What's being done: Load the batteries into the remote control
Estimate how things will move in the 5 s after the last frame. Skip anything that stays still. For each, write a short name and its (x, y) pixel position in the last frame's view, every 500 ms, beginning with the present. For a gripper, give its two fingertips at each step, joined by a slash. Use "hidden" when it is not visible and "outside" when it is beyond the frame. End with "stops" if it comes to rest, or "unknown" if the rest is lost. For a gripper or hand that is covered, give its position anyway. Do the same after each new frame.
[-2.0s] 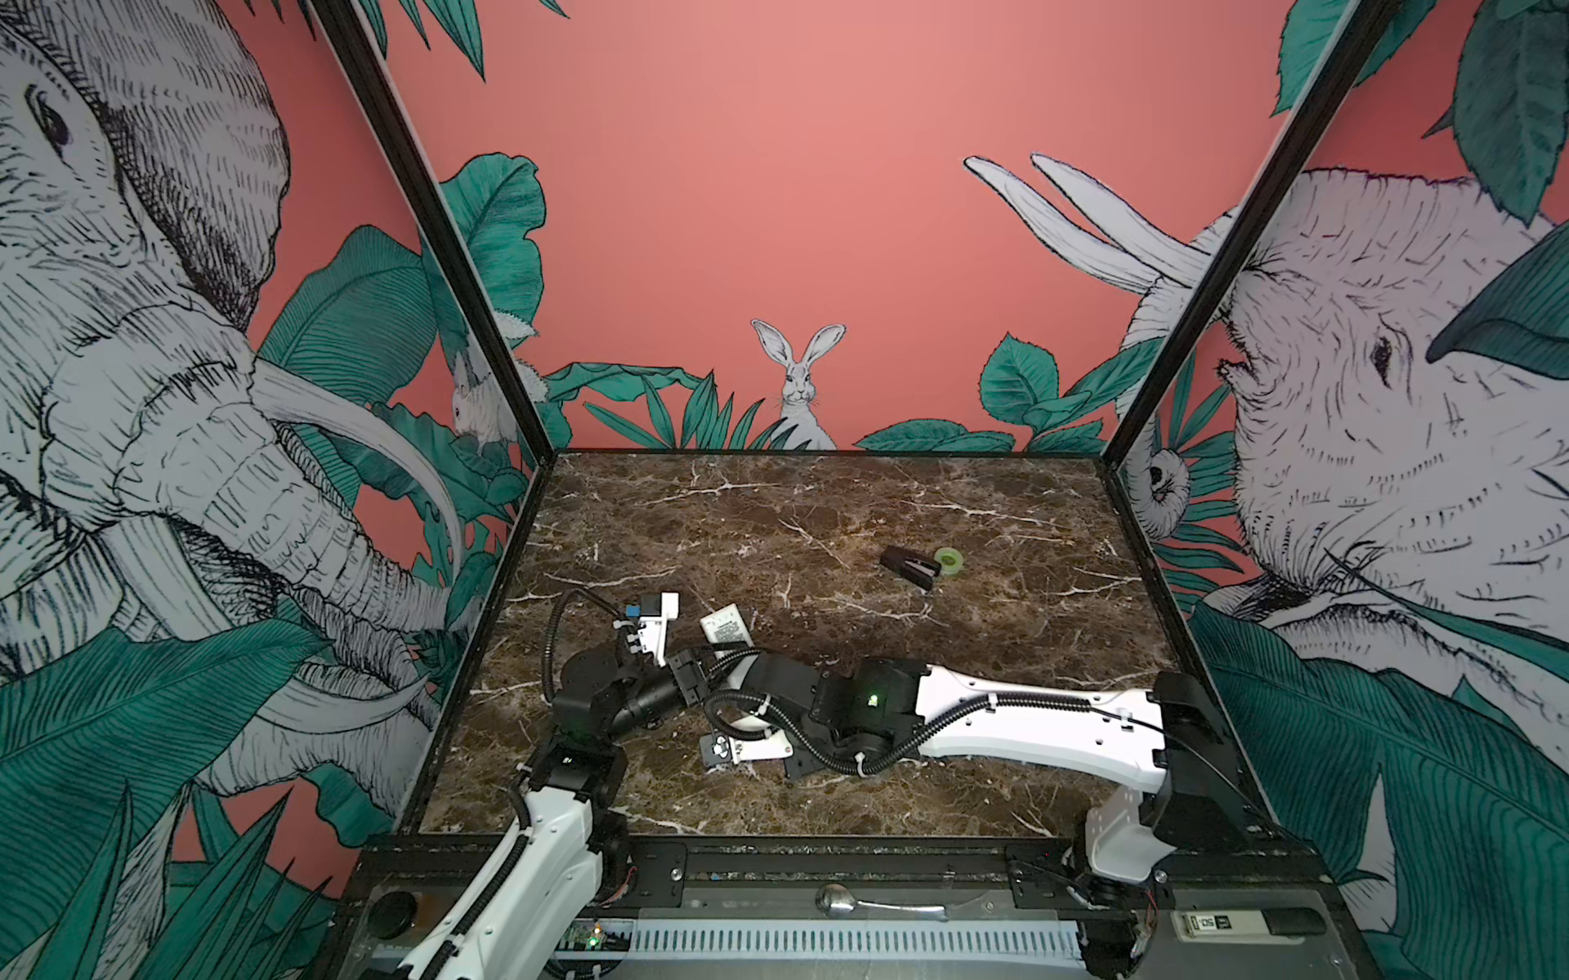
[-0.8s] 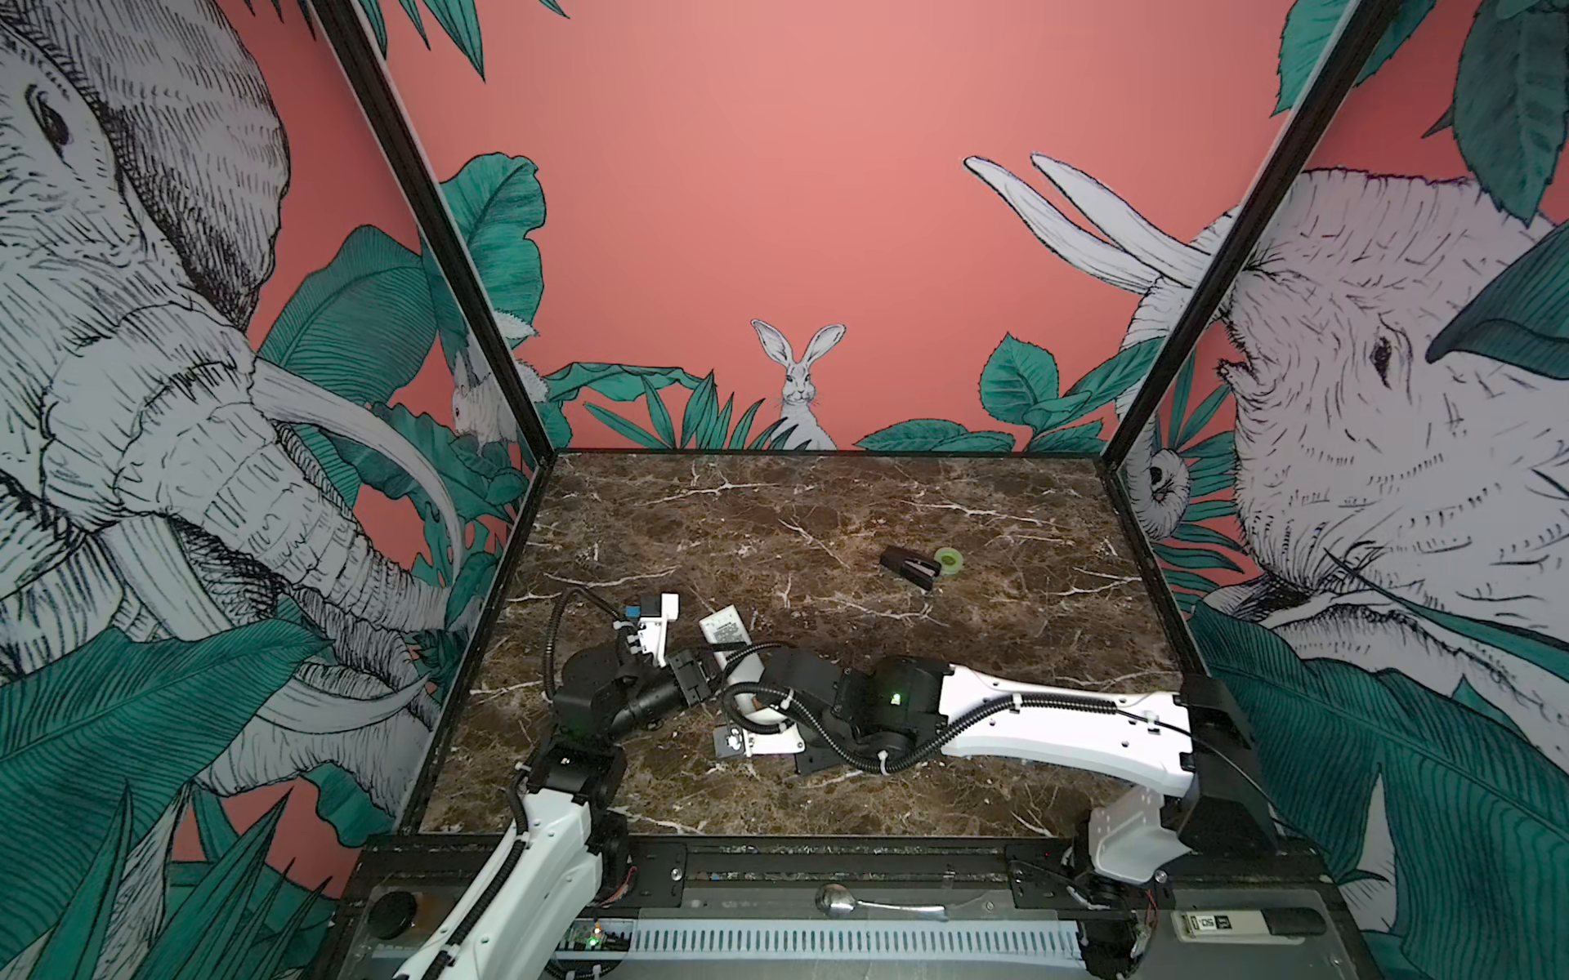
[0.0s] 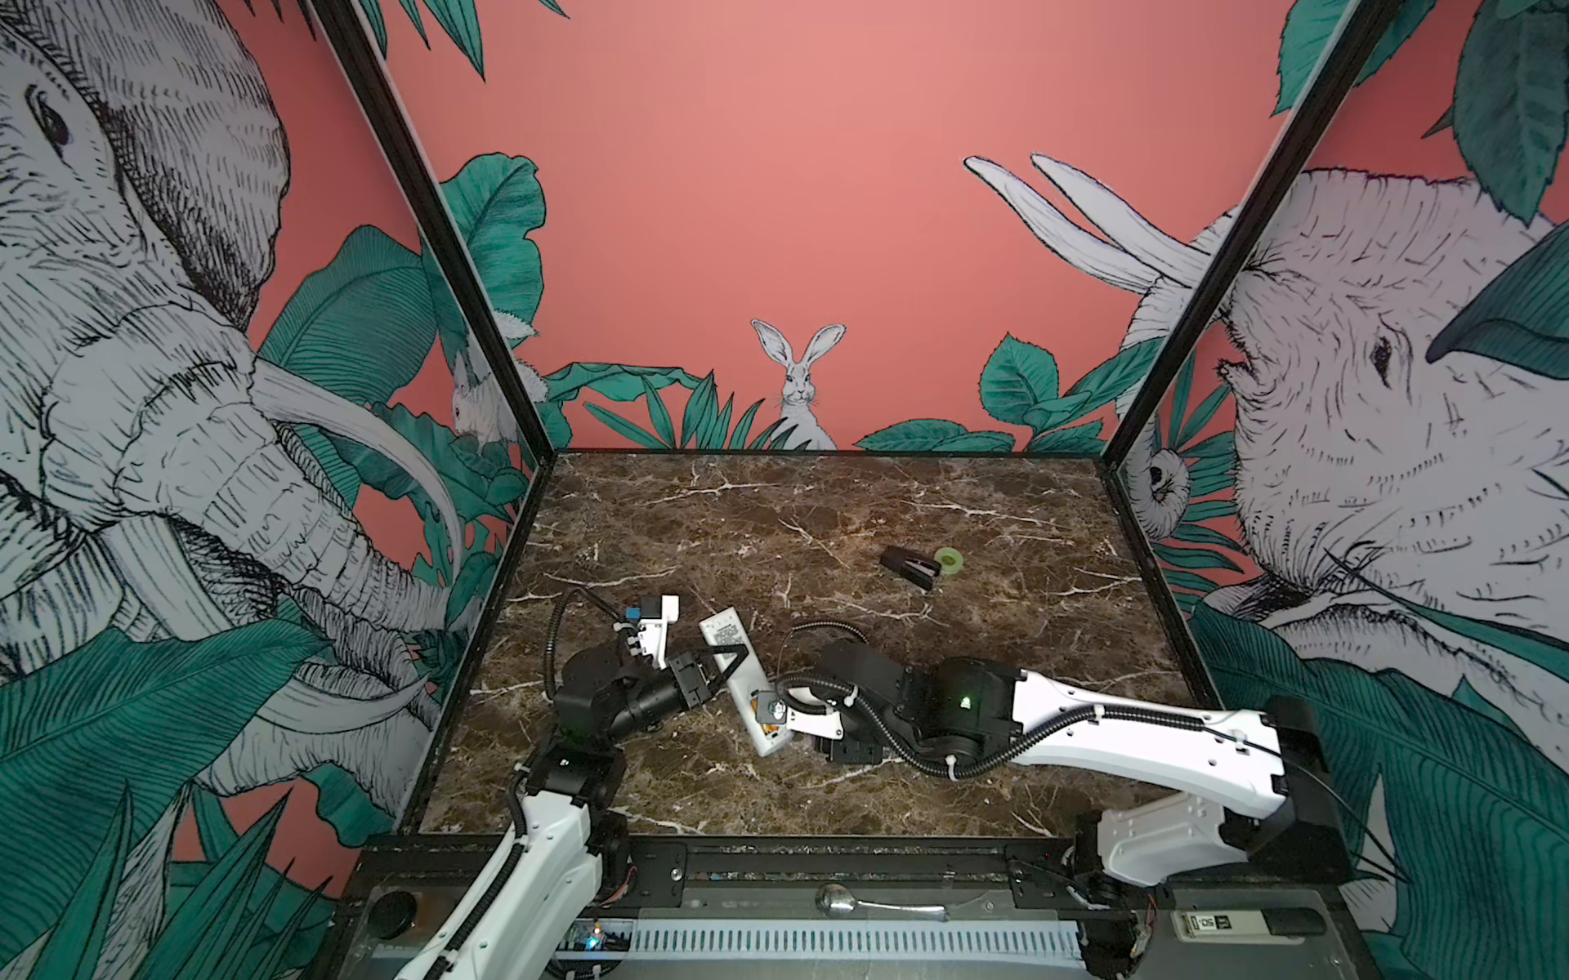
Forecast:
robot's right gripper: (811, 725)/(815, 691) (833, 698)/(860, 649) (863, 658)/(906, 632) (894, 686)/(938, 667) (893, 689)/(932, 675) (890, 689)/(924, 677) (892, 688)/(920, 679) (892, 687)/(913, 680) (893, 686)/(908, 681) (897, 686)/(908, 683) (887, 666)/(898, 662)

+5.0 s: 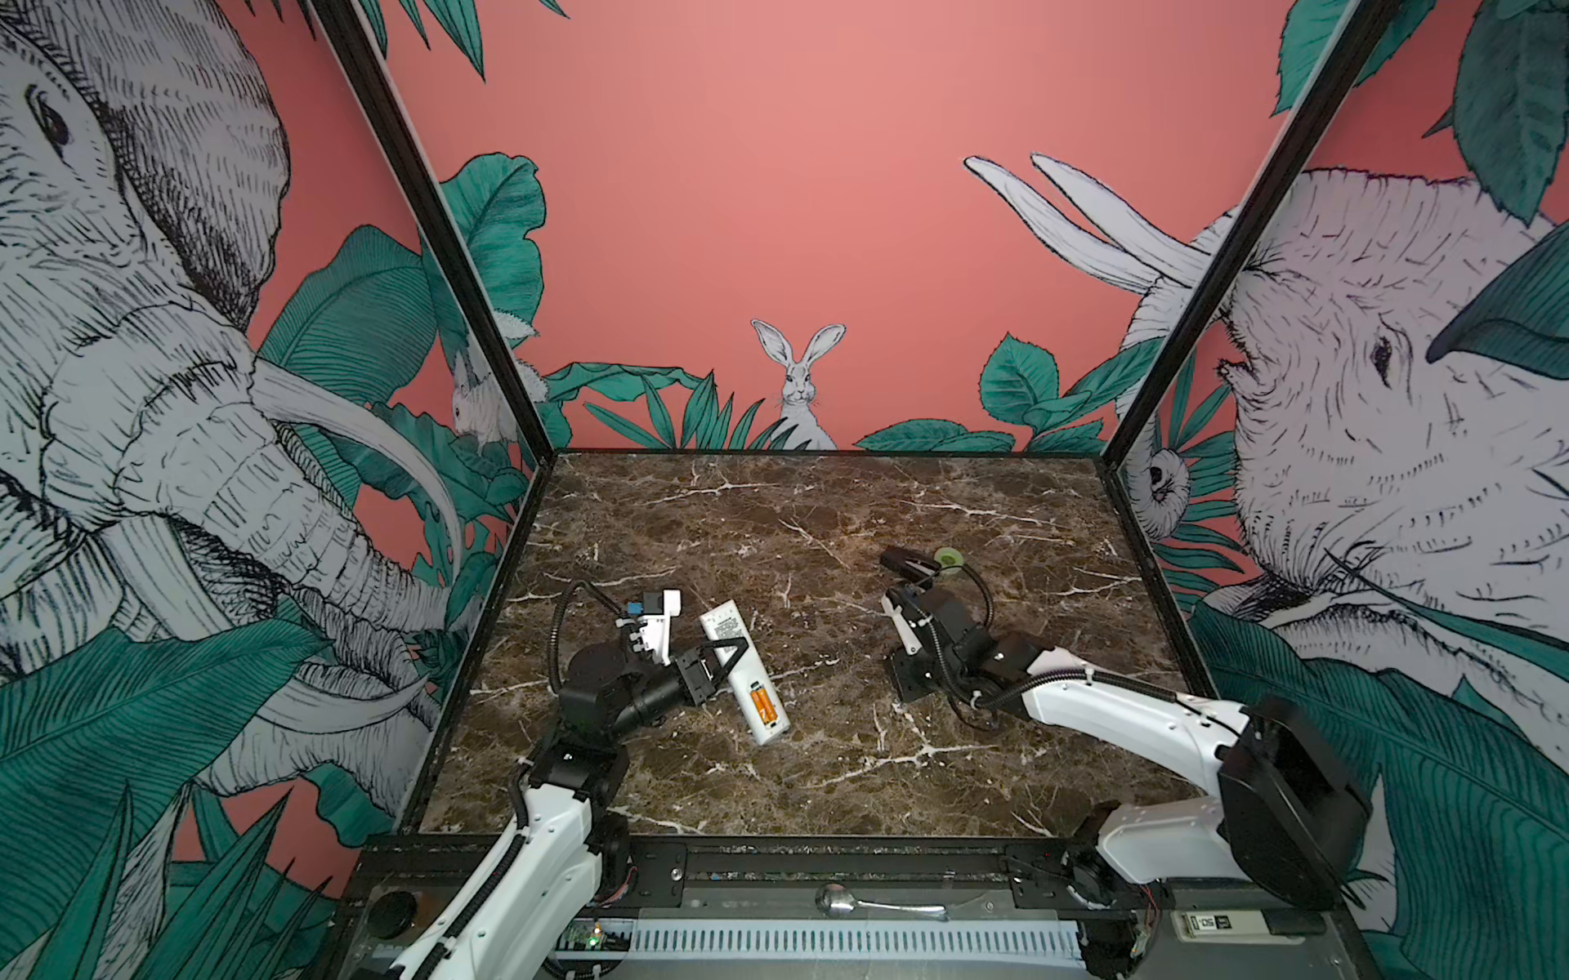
white battery cover: hidden hidden hidden hidden (780, 677) (770, 688) (766, 692) (763, 695) stops
robot's right gripper: (887, 666)/(898, 662) (858, 657)/(868, 650) (818, 652)/(828, 645) (788, 660)/(798, 652) (771, 670)/(780, 661) (758, 678)/(768, 669) (756, 679)/(766, 672) (755, 681)/(766, 674) stops

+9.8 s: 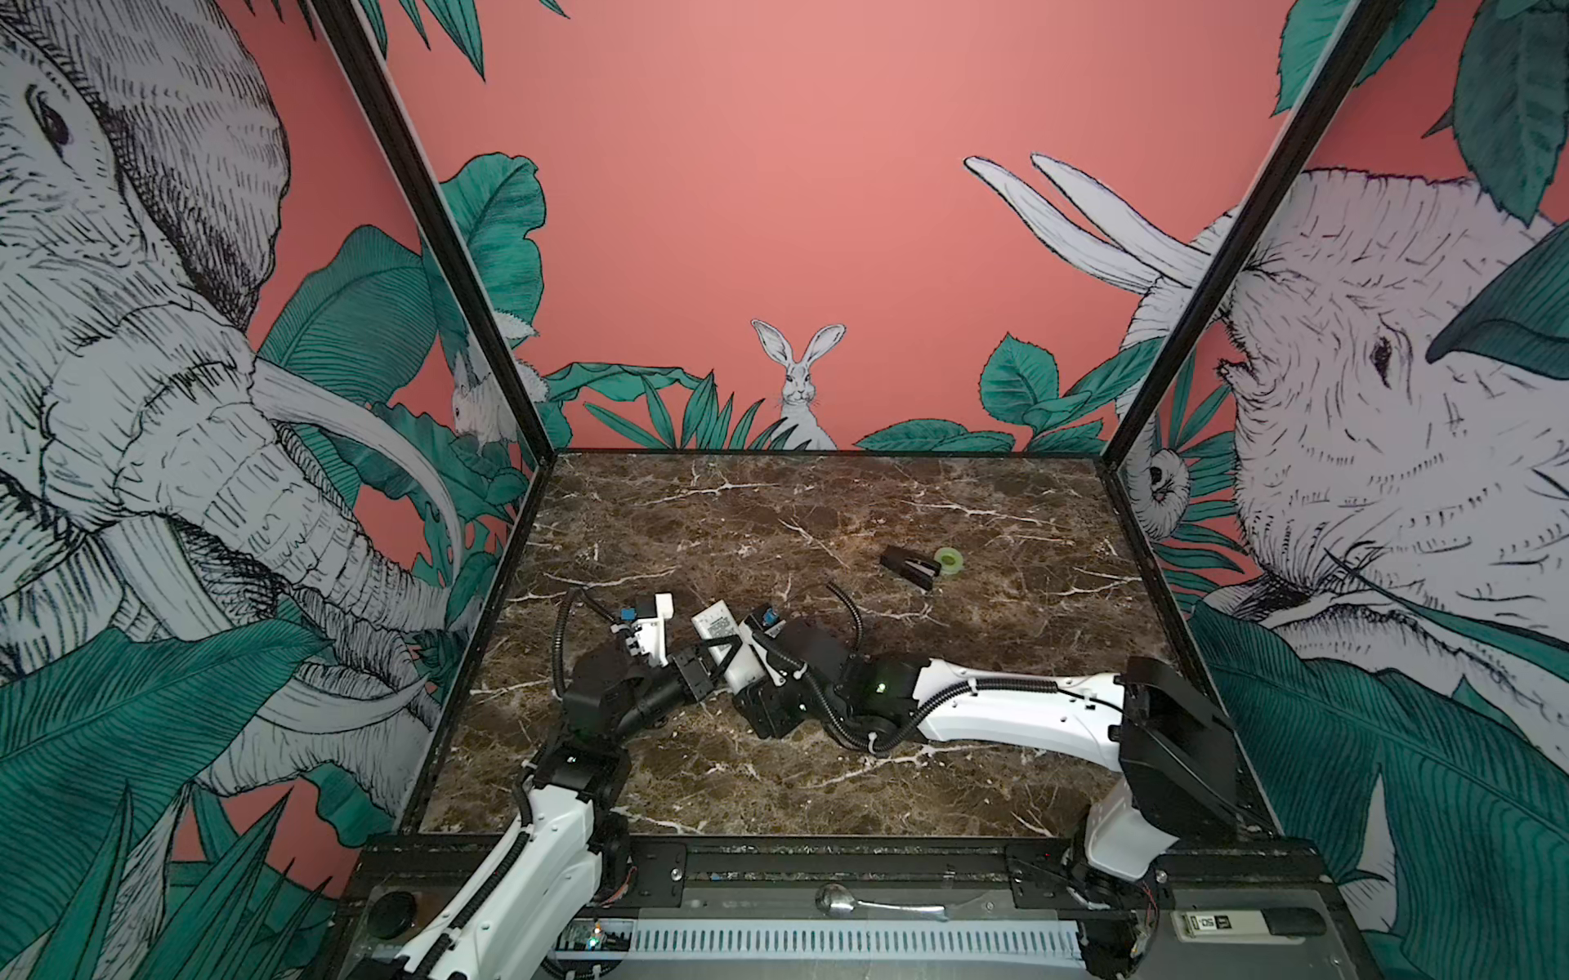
white remote control: (738, 671) (740, 671) (748, 674) (764, 661) (768, 657) (790, 641) (781, 647) (772, 654) stops
robot's left gripper: (736, 644)/(740, 642) (737, 644)/(741, 643) (734, 649)/(742, 646) (732, 650)/(741, 646) (733, 642)/(745, 637) (739, 624)/(757, 631) (758, 625)/(767, 655) (767, 626)/(772, 658) (772, 633)/(775, 656) (773, 634)/(776, 656) (763, 622)/(773, 640)
robot's right gripper: (737, 700)/(771, 680) (739, 701)/(763, 685) (746, 702)/(770, 686) (764, 692)/(789, 677) (756, 694)/(781, 680) (781, 676)/(800, 660) (770, 694)/(778, 670) (768, 704)/(768, 677) (766, 710)/(766, 684) (765, 713)/(766, 679) (774, 711)/(788, 661)

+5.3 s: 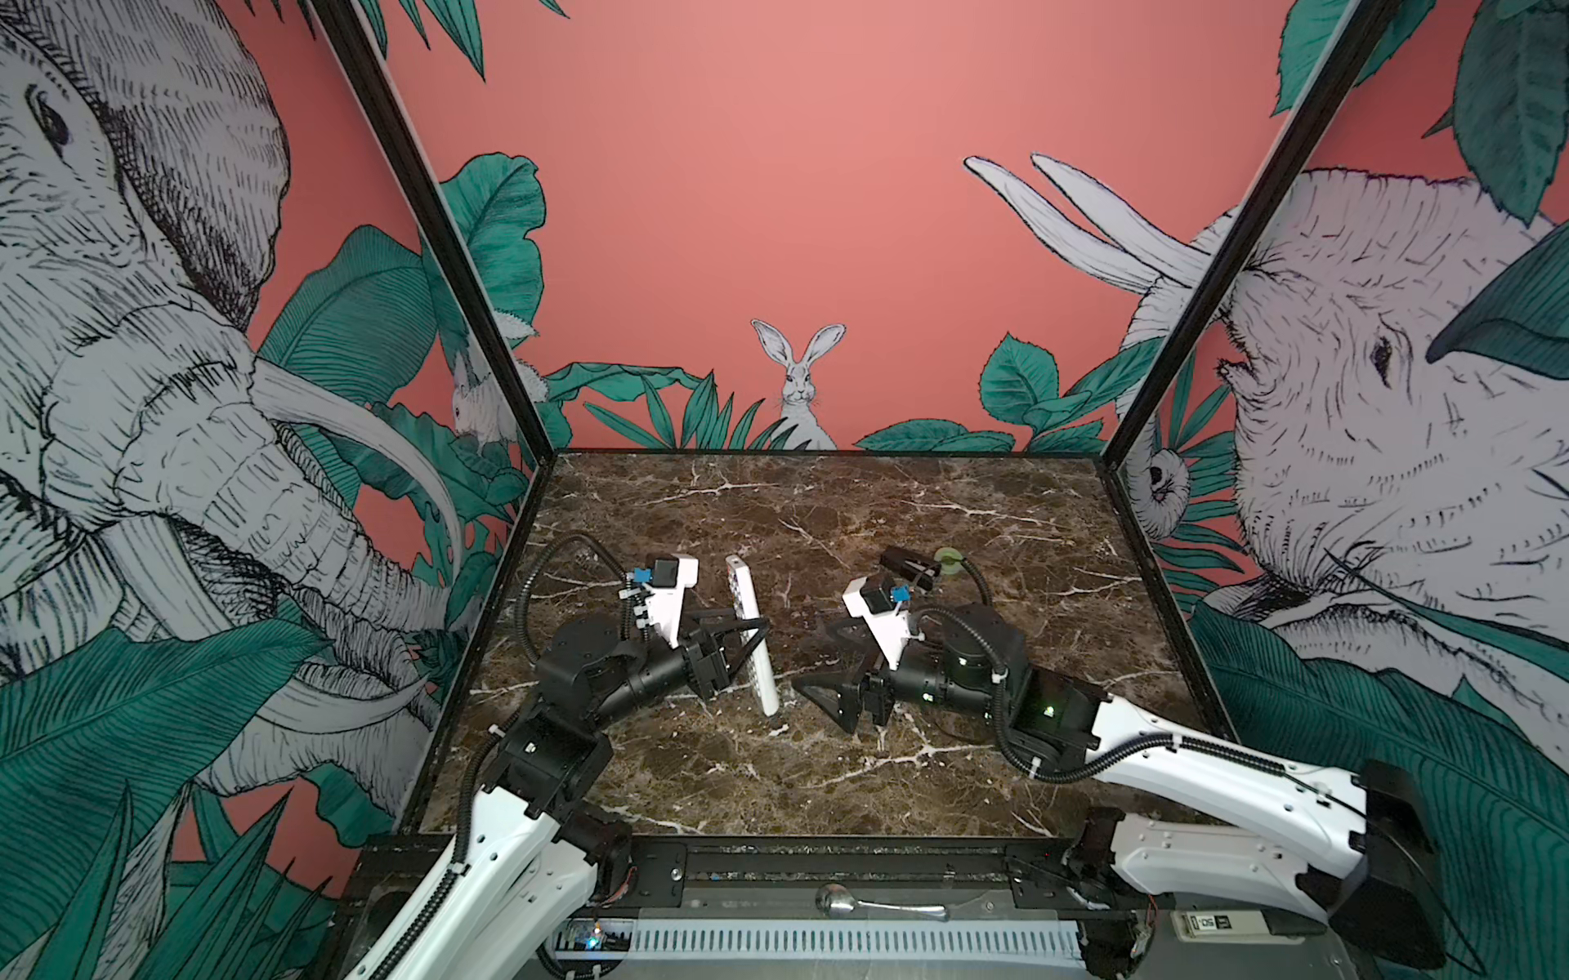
white remote control: (753, 637) (733, 642) (723, 666) (713, 681) (707, 691) (703, 699) (701, 706) stops
robot's left gripper: (750, 613)/(768, 623) (729, 624)/(754, 625) (717, 653)/(744, 650) (706, 669)/(735, 665) (698, 678)/(727, 674) (694, 683)/(723, 680) (689, 690)/(719, 686) stops
robot's right gripper: (795, 681)/(824, 634) (830, 664)/(875, 627) (841, 668)/(890, 634) (843, 673)/(892, 639) (843, 675)/(892, 641) (842, 677)/(891, 643) (845, 684)/(894, 649) (851, 686)/(899, 652) (854, 680)/(903, 646) stops

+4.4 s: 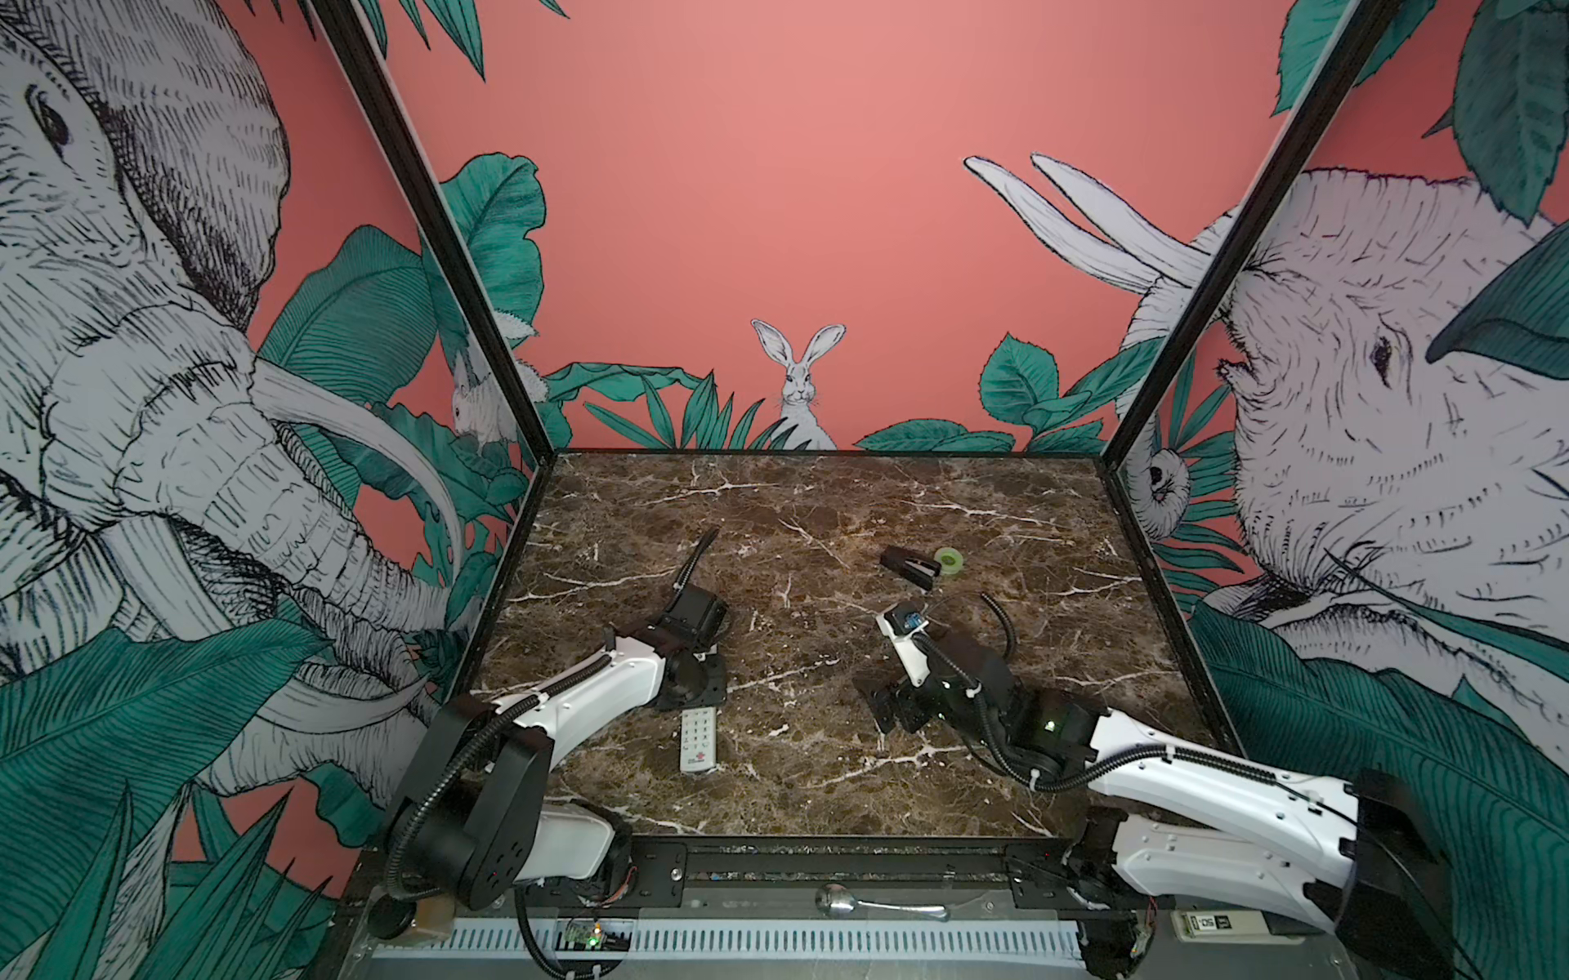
robot's left gripper: (688, 696)/(718, 692) (688, 696)/(718, 691) (688, 696)/(718, 691) (690, 695)/(719, 689) (684, 692)/(728, 683) (676, 669)/(736, 660) (632, 619)/(696, 607) (567, 608)/(636, 591) (565, 625)/(630, 621) (585, 596)/(647, 594) (594, 582)/(654, 582)
robot's right gripper: (856, 679)/(905, 644) (859, 674)/(908, 639) (860, 673)/(910, 638) (860, 672)/(910, 638) (861, 672)/(910, 637) (882, 665)/(936, 634) (963, 640)/(1028, 630) (1033, 622)/(1104, 633) (1051, 621)/(1119, 634) (1026, 597)/(1091, 605) (1017, 588)/(1080, 592)

